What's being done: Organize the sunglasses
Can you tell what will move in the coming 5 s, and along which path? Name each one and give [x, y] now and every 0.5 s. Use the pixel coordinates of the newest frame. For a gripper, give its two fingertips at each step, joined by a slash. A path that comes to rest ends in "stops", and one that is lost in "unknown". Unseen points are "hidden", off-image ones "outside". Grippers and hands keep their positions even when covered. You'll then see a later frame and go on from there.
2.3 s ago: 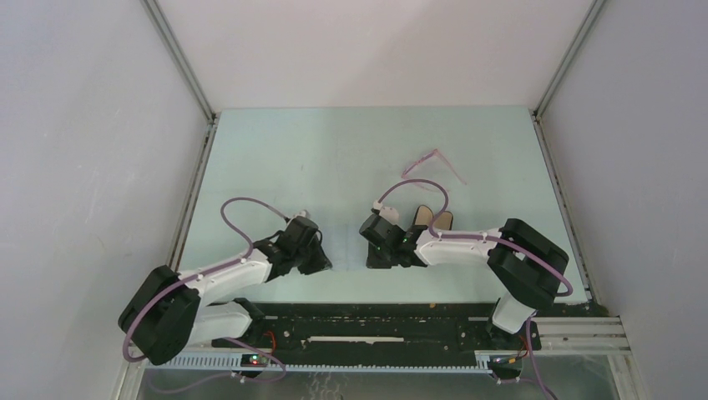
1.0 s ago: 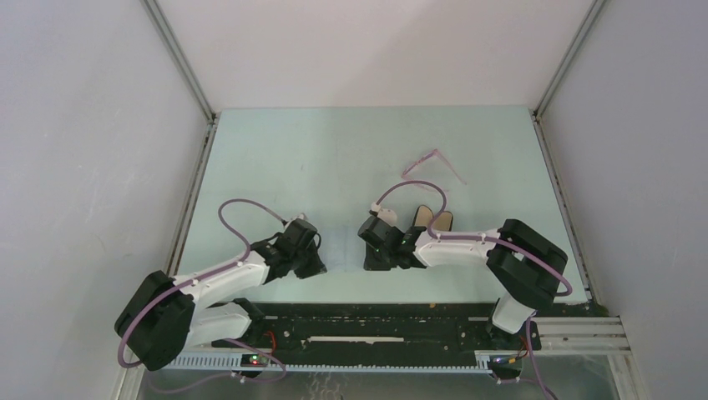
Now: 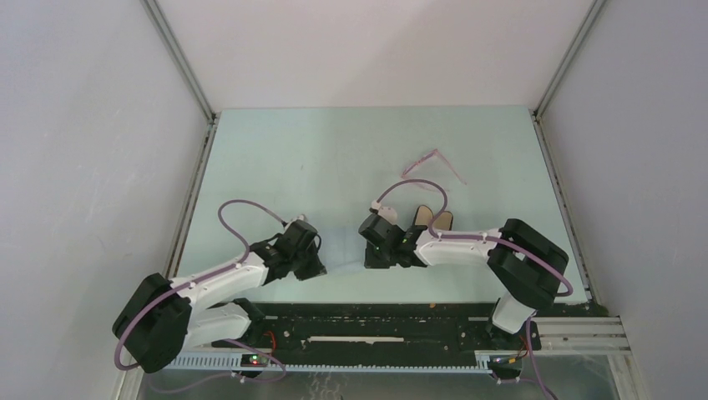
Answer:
robot's left gripper: [324, 271]/[324, 271] [328, 259]/[328, 259] [328, 248]/[328, 248] [325, 245]/[325, 245] [322, 245]/[322, 245] [317, 240]/[324, 237] [319, 231]/[327, 228] [322, 246]/[330, 244] stops
robot's right gripper: [367, 263]/[367, 263] [366, 254]/[366, 254] [364, 241]/[364, 241] [363, 236]/[363, 236] [364, 236]/[364, 236] [360, 234]/[366, 235] [354, 235]/[358, 235] [350, 242]/[354, 243] stops

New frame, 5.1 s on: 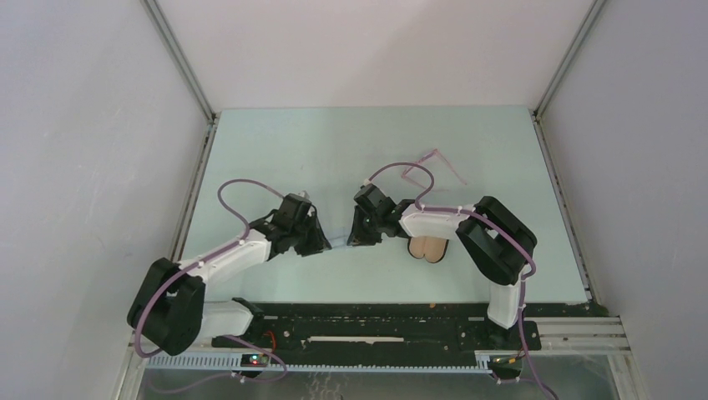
robot's left gripper: [323, 249]/[330, 246] [325, 249]/[331, 246] [326, 241]/[332, 239] [325, 243]/[331, 241] [324, 250]/[330, 248] [327, 242]/[332, 240] [327, 230]/[332, 228] [329, 234]/[335, 232] [328, 245]/[333, 243] [315, 228]/[323, 225] [313, 229]/[321, 227]
robot's right gripper: [350, 242]/[353, 243] [351, 242]/[355, 242] [352, 242]/[355, 243] [352, 242]/[355, 243] [352, 242]/[355, 243] [352, 242]/[355, 243] [352, 242]/[355, 243] [353, 236]/[356, 237] [359, 238]/[362, 239] [402, 223]/[414, 226] [412, 231]/[413, 232]

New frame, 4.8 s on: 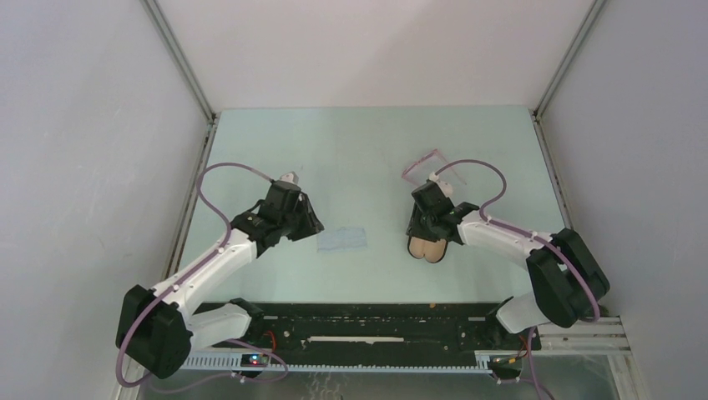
black glasses case with tan lining: [430, 233] [419, 225] [398, 210] [390, 206] [387, 205] [392, 206] [395, 205] stops
robot's left gripper: [313, 230]/[322, 227] [312, 231]/[321, 228] [311, 238]/[320, 235] [310, 239]/[319, 236] [310, 239]/[319, 237] [309, 239]/[319, 236] [309, 240]/[320, 237] [309, 240]/[320, 237] [309, 241]/[320, 238] stops
robot's right gripper: [409, 232]/[419, 234] [404, 223]/[404, 223] [379, 198]/[379, 199] [382, 188]/[386, 192] [398, 202]/[404, 204] [401, 219]/[407, 221] [394, 222]/[400, 224] [400, 218]/[406, 220] [393, 214]/[400, 216] [367, 238]/[375, 239] [360, 238]/[367, 239]

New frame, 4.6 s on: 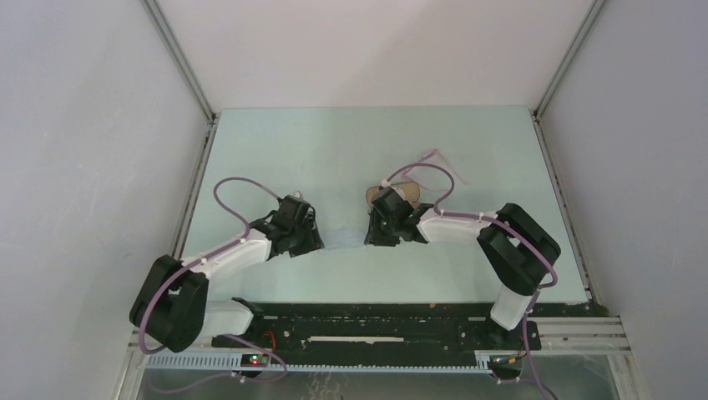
light blue cloth: [342, 239] [342, 239] [343, 239] [344, 239] [349, 236] [371, 212] [389, 197] [392, 202] [395, 207] stops
robot's left gripper: [309, 249]/[322, 245] [314, 244]/[325, 240] [323, 242]/[329, 240] [328, 242]/[328, 242] [334, 245]/[334, 245] [358, 209]/[358, 209] [375, 196]/[375, 196] [381, 208]/[381, 208] [382, 213]/[382, 213] stops
robot's right gripper: [366, 242]/[374, 243] [360, 238]/[366, 239] [359, 238]/[364, 239] [360, 239]/[360, 239] [366, 234]/[366, 234] [384, 209]/[384, 209] [406, 194]/[406, 194] [411, 198]/[411, 198] [413, 206]/[413, 206] [416, 212]/[416, 212] [416, 213]/[416, 213]

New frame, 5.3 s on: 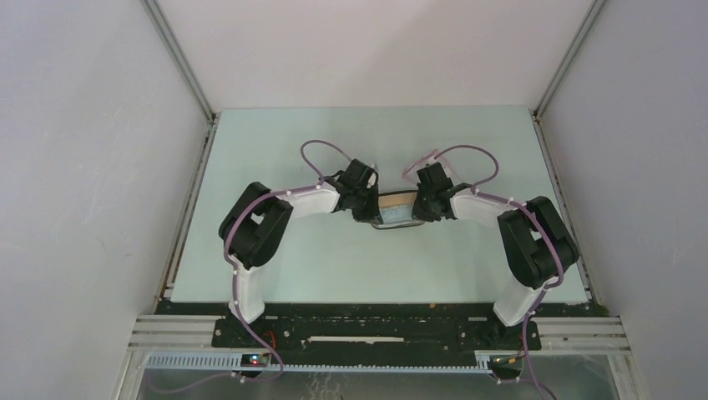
light blue cloth: [396, 214] [397, 218] [398, 219] [397, 220] [398, 220] [398, 219] [398, 219] [398, 219] [387, 212] [344, 198] [318, 195]
black glasses case with tan lining: [396, 209] [397, 212] [398, 213] [397, 213] [397, 212] [397, 211] [397, 211] [397, 211] [386, 205] [342, 190] [316, 188]
robot's left gripper: [381, 222]/[381, 222] [381, 225]/[381, 225] [381, 225]/[381, 225] [373, 227]/[379, 227] [367, 223]/[374, 223] [364, 216]/[377, 216] [362, 218]/[375, 216] [368, 213]/[375, 212] [365, 205]/[365, 205] [314, 194]/[314, 194] [285, 195]/[291, 193]
robot's right gripper: [416, 216]/[416, 216] [418, 220]/[418, 220] [418, 222]/[418, 222] [419, 219]/[422, 220] [419, 211]/[426, 213] [421, 207]/[432, 210] [424, 210]/[435, 213] [428, 213]/[438, 216] [427, 213]/[438, 216] [435, 202]/[445, 205] [418, 178]/[434, 183]

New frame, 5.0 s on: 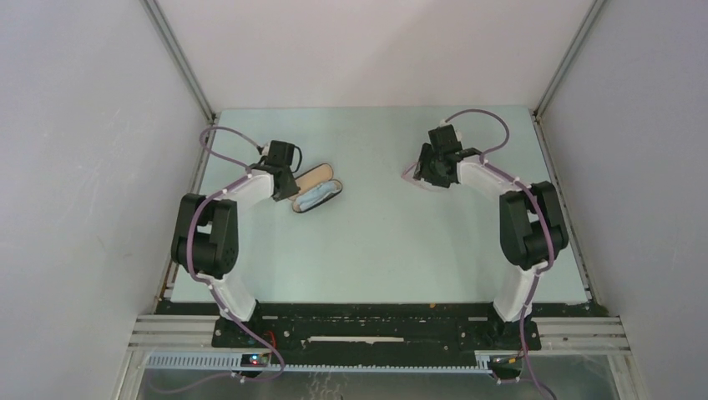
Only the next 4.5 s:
pink sunglasses: [431, 170] [431, 170] [423, 192] [404, 233] [420, 251] [421, 251] [426, 234] stops
robot's left gripper: [285, 195]/[291, 193] [278, 190]/[292, 184] [266, 176]/[282, 168] [276, 195]/[292, 188] [315, 224]/[331, 221] [332, 221]/[347, 218] [364, 214]/[378, 214] [379, 205]/[393, 205] [392, 207]/[406, 208] [394, 213]/[407, 215]
robot's right gripper: [418, 178]/[434, 182] [410, 182]/[427, 182] [413, 189]/[413, 189] [386, 242]/[386, 242] [400, 260]/[411, 256] [393, 272]/[393, 272] [423, 255]/[423, 255] [434, 241]/[440, 244] [419, 254]/[426, 264] [427, 255]/[430, 266]

